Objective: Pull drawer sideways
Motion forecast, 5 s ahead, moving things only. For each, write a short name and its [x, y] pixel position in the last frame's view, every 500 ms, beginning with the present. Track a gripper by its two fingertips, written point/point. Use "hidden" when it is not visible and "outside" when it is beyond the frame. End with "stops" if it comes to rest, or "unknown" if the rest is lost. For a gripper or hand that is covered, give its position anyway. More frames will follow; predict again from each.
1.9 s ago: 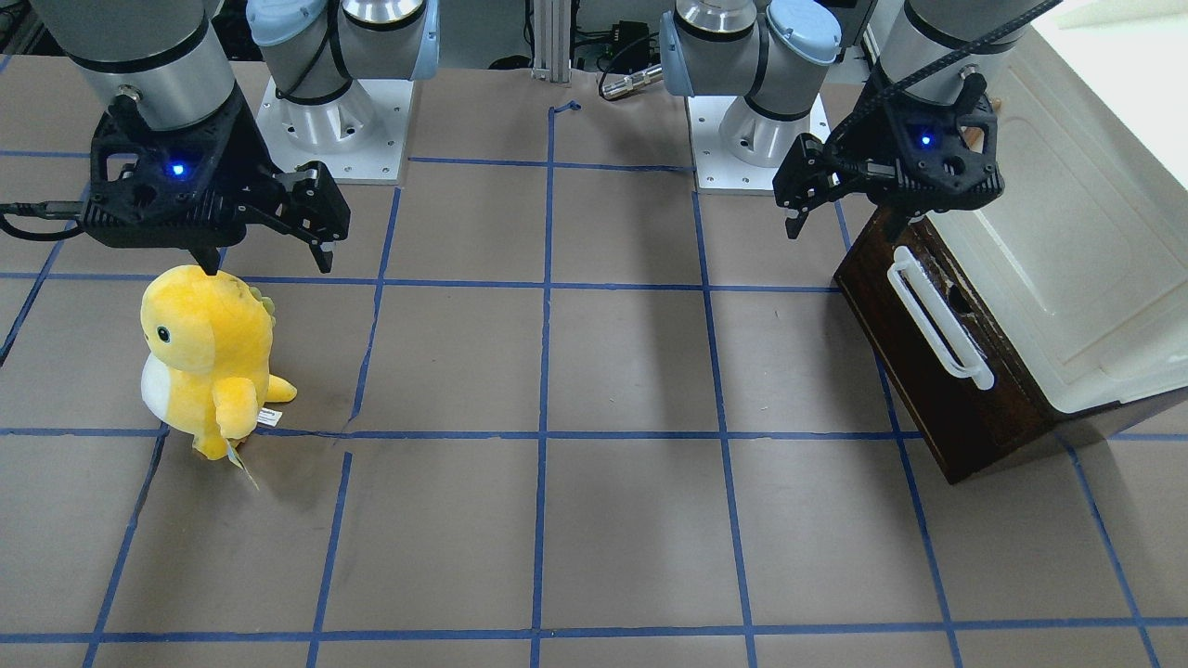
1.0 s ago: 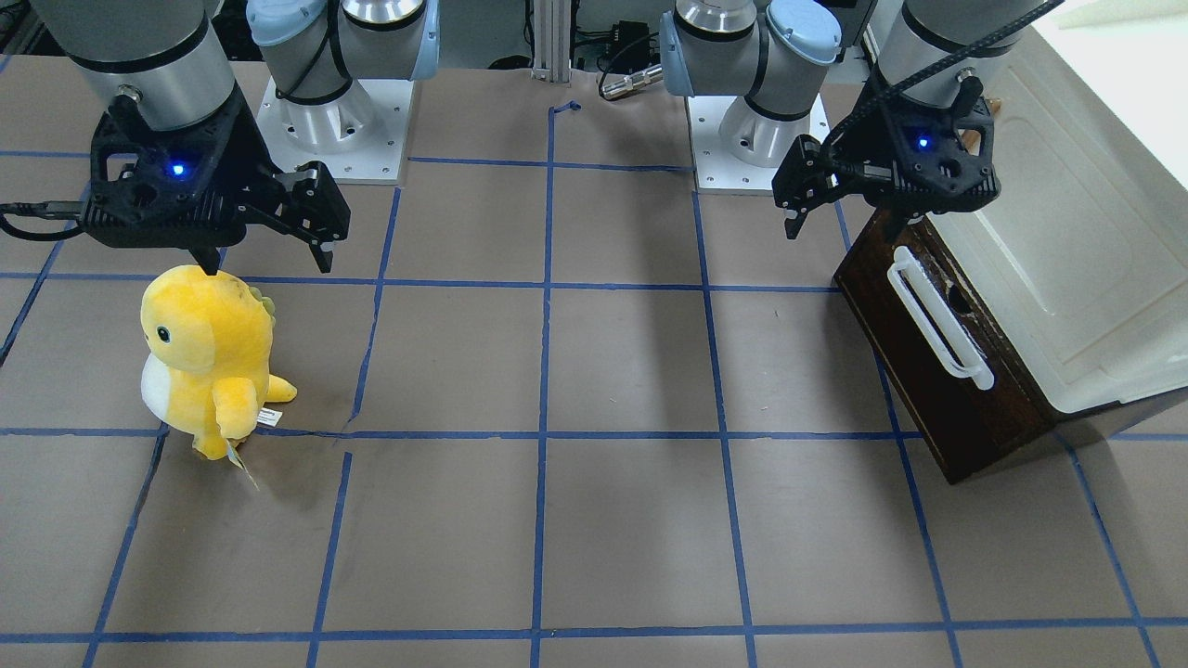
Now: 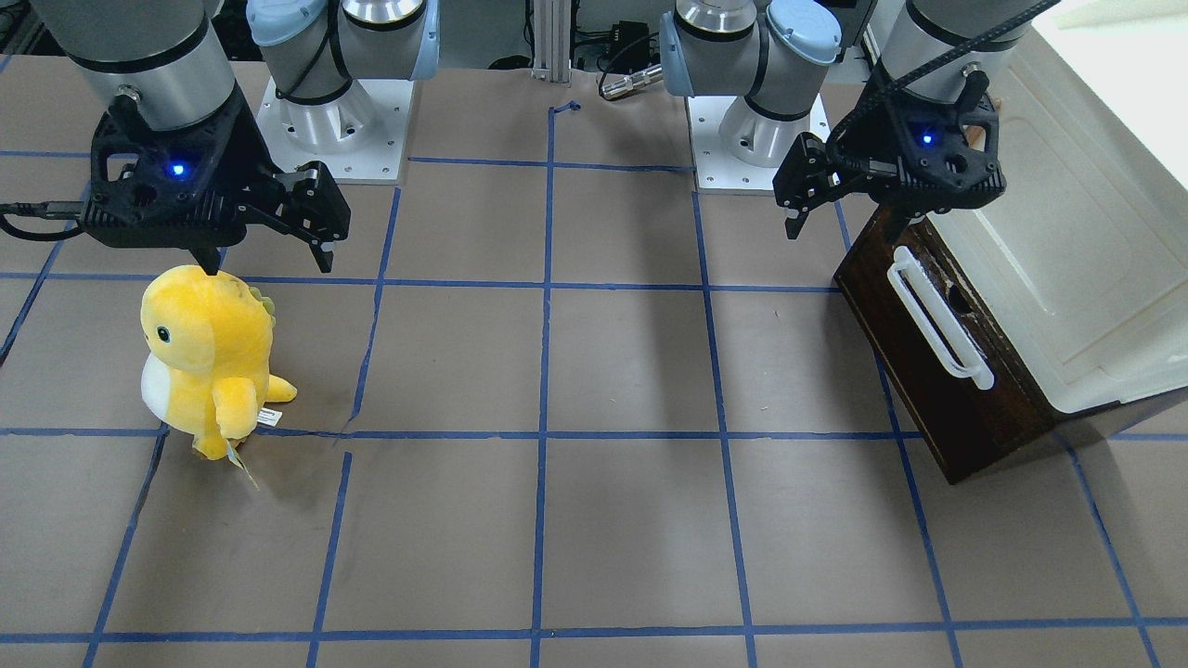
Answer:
robot's left gripper: [881, 239]/[793, 236] [884, 239]/[796, 237] [887, 251]/[799, 249] [900, 254]/[811, 260] [882, 269]/[801, 295] [878, 306]/[806, 343] [897, 318]/[830, 356] [920, 326]/[856, 365] [945, 328]/[883, 367] [958, 329]/[907, 365] [949, 331]/[910, 359]

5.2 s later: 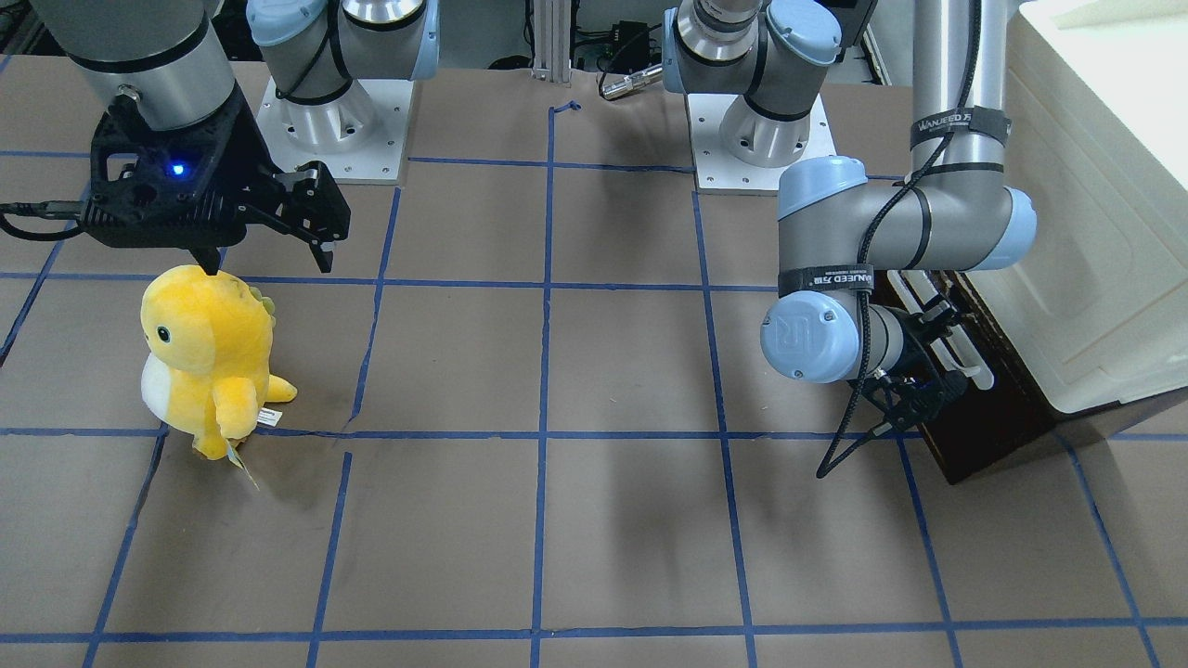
robot's left gripper: [944, 328]/[906, 356] [939, 325]/[904, 350] [937, 321]/[907, 342] [938, 317]/[909, 338] [935, 319]/[911, 337] [936, 319]/[912, 337] [934, 320]/[914, 334] [935, 318]/[916, 331] stops

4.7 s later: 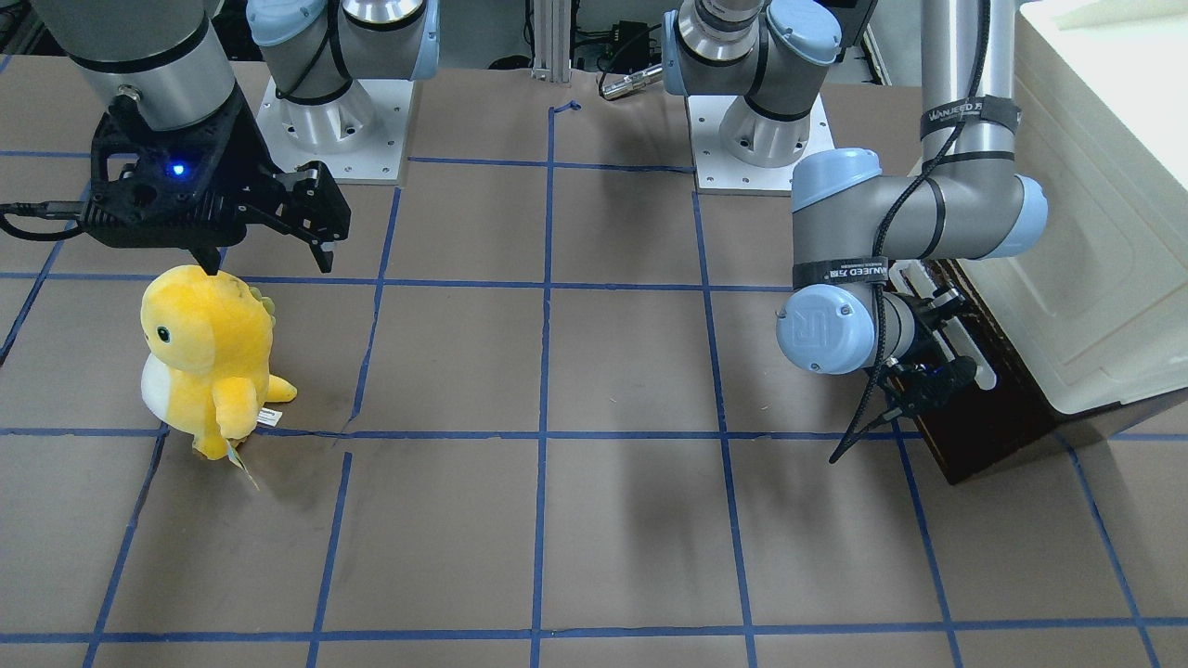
dark wooden drawer with white handle: [1036, 312] [1033, 313] [1031, 315] [1024, 317] [1016, 319] [1007, 321] [999, 322] [989, 323] [980, 325] [973, 328] [971, 328]
robot's left gripper: [938, 321]/[927, 329] [935, 322]/[924, 330] [931, 325]/[920, 332] [924, 328]/[913, 336] [916, 330]/[905, 337] [909, 331]/[898, 339] [902, 333]/[891, 341] [891, 334]/[880, 342] [884, 336]/[873, 343] [874, 342]/[861, 350] [866, 346]/[853, 355]

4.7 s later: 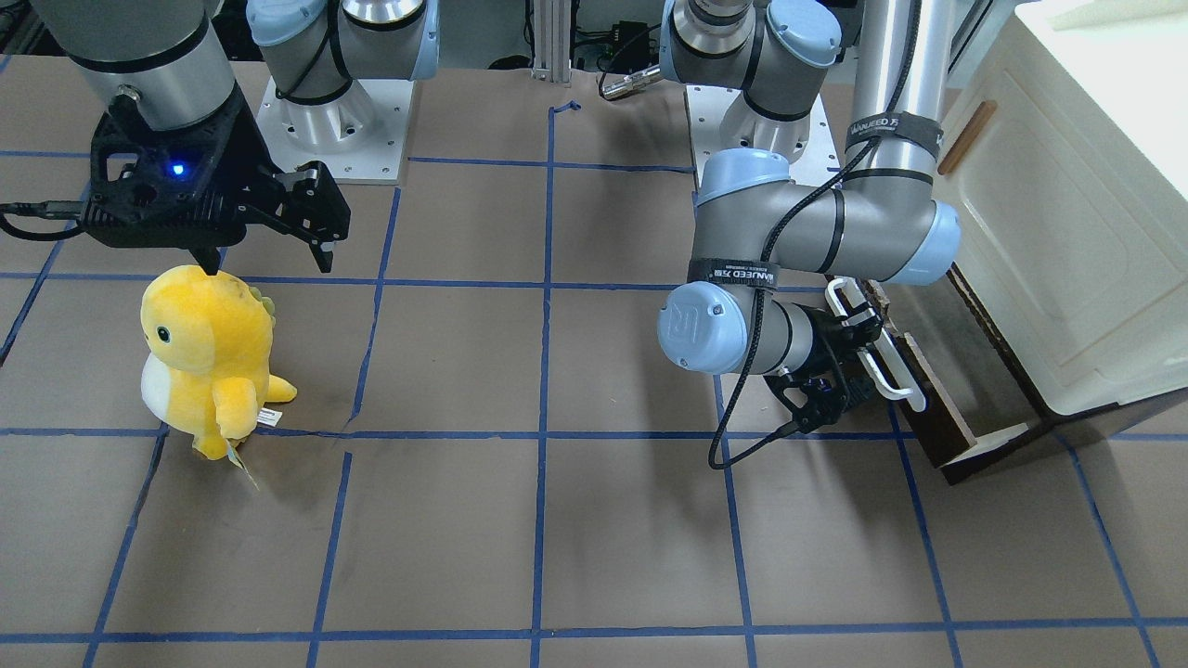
robot's left gripper: [870, 344]/[857, 352] [864, 347]/[852, 355] [865, 344]/[853, 352] [864, 341]/[857, 346] [863, 342]/[860, 344] [879, 334]/[841, 358] [881, 335]/[835, 364] [882, 341]/[849, 361] [880, 342]/[853, 359] [878, 343]/[857, 356] [875, 344]/[861, 352]

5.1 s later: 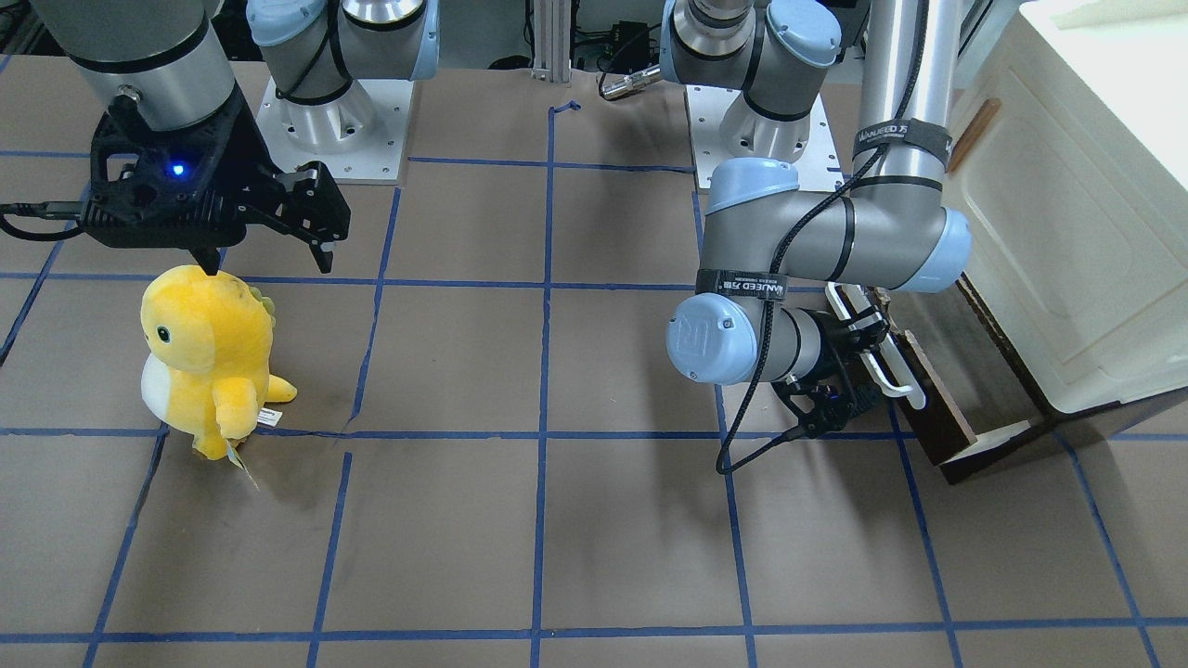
dark wooden drawer with white handle: [971, 328] [969, 328] [967, 328] [965, 328] [964, 329] [963, 330] [962, 330] [955, 333] [949, 336] [943, 337] [937, 339]
robot's left gripper: [874, 344]/[863, 351] [874, 340]/[863, 347] [869, 339]/[858, 346] [869, 341]/[859, 348] [869, 343]/[858, 349] [868, 344]/[858, 350] [865, 344]/[854, 351] [858, 347]/[848, 354] [852, 350]/[842, 356] [841, 354]/[831, 361] [842, 352]/[830, 360]

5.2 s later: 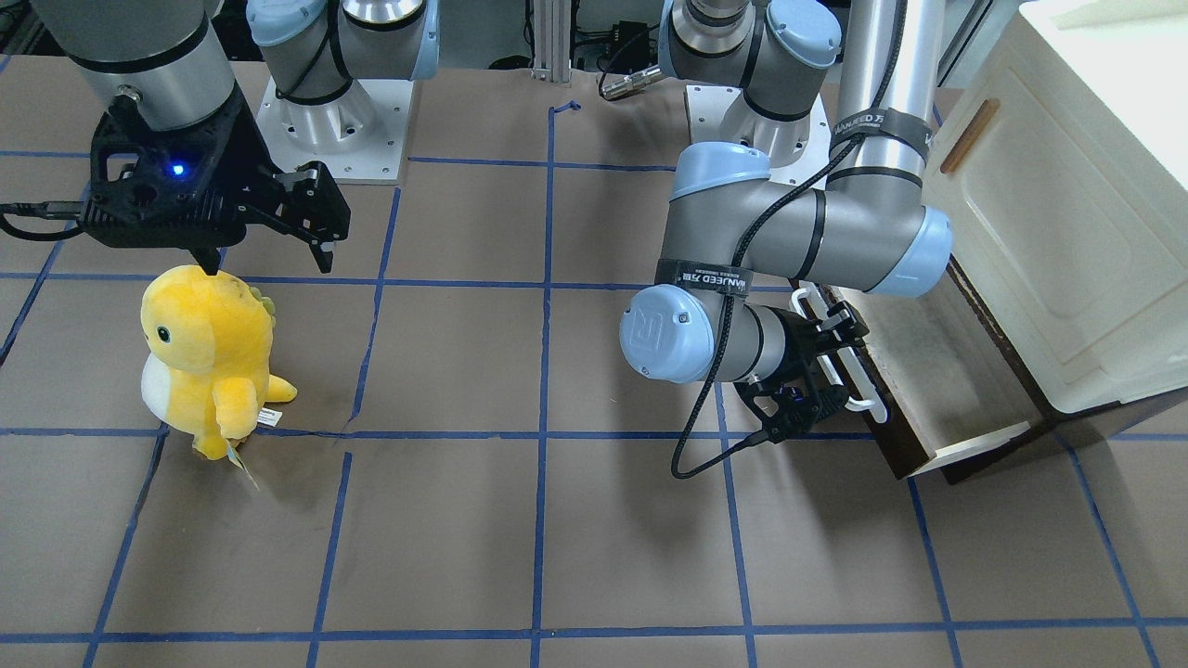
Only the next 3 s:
robot's left gripper: [854, 343]/[823, 362] [845, 314]/[776, 354] [804, 291]/[722, 326] [833, 264]/[740, 279] [873, 244]/[778, 248] [869, 236]/[778, 235] [863, 239]/[774, 238]

